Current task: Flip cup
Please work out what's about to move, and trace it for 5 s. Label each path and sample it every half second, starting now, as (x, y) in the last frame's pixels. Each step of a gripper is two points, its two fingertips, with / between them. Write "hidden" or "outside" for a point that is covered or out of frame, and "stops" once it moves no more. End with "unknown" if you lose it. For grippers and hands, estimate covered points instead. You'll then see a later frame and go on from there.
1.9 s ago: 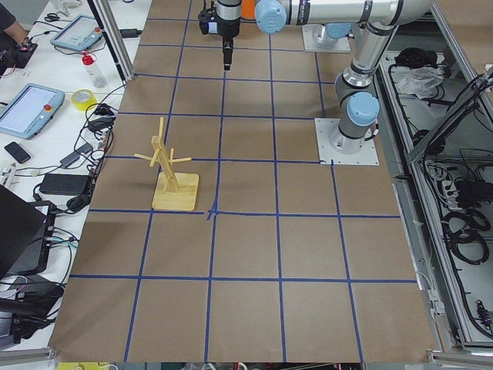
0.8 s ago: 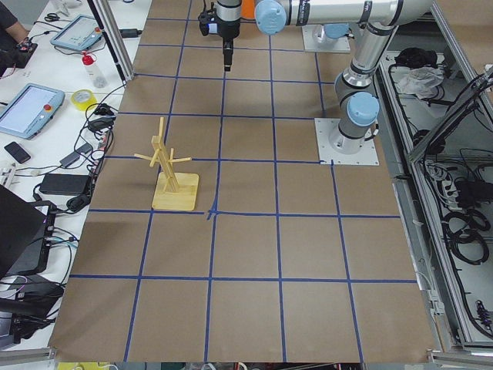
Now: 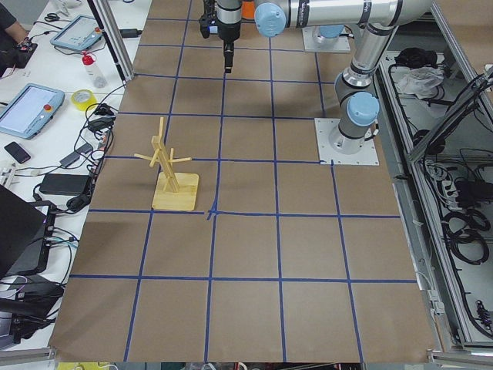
robot's right gripper: (209, 21)/(213, 12) (211, 28)/(213, 19) (211, 34)/(212, 24) (211, 31)/(210, 21) (213, 29)/(208, 20) (219, 28)/(212, 20) (222, 32)/(214, 24) stops

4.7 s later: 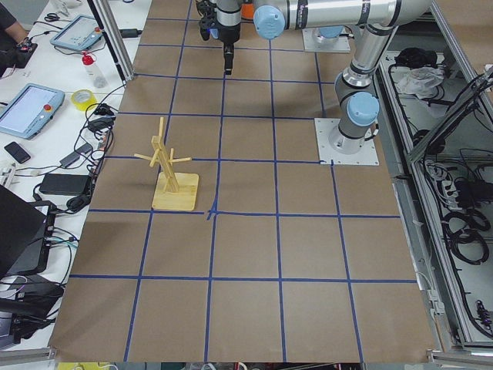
light blue cup: (214, 30) (214, 29) (213, 28) (214, 40) (216, 57) (218, 66) (220, 76) (221, 80) stops
robot's right gripper: (220, 37)/(213, 30) (216, 29)/(210, 22) (210, 29)/(206, 21) (213, 51)/(209, 43) (223, 73)/(213, 65) (227, 85)/(213, 81) (228, 85)/(213, 82) (229, 87)/(214, 84) (228, 88)/(213, 85) (229, 88)/(212, 84) (227, 73)/(210, 69)

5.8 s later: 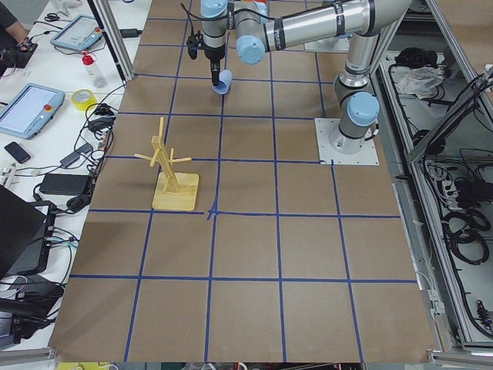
light blue cup: (223, 82) (223, 82) (223, 82) (223, 82) (223, 82) (217, 83) (211, 85) (196, 95) (180, 104) (182, 113) (184, 122)
robot's left gripper: (216, 86)/(215, 69) (210, 84)/(209, 66) (216, 89)/(215, 71) (220, 88)/(219, 70) (222, 85)/(221, 73) (218, 84)/(217, 75) (208, 84)/(208, 82) (194, 84)/(194, 83) (180, 99)/(180, 98) (184, 116)/(184, 115) (185, 119)/(185, 118)
robot's right gripper: (230, 16)/(216, 7) outside outside outside outside outside stops

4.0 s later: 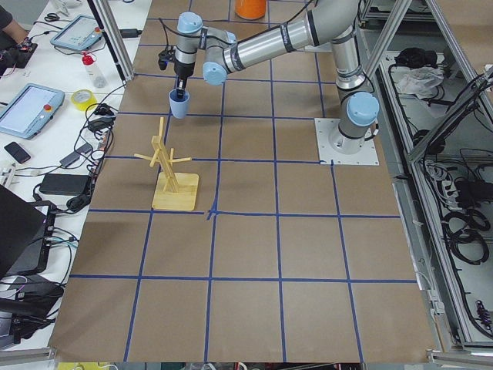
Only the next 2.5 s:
light blue cup: (180, 104) (182, 113) (184, 122) (185, 126) stops
robot's left gripper: (180, 98)/(180, 97) (184, 116)/(184, 115) (185, 119)/(185, 118) (186, 119)/(188, 107) (198, 92)/(200, 77) (215, 78)/(216, 63)

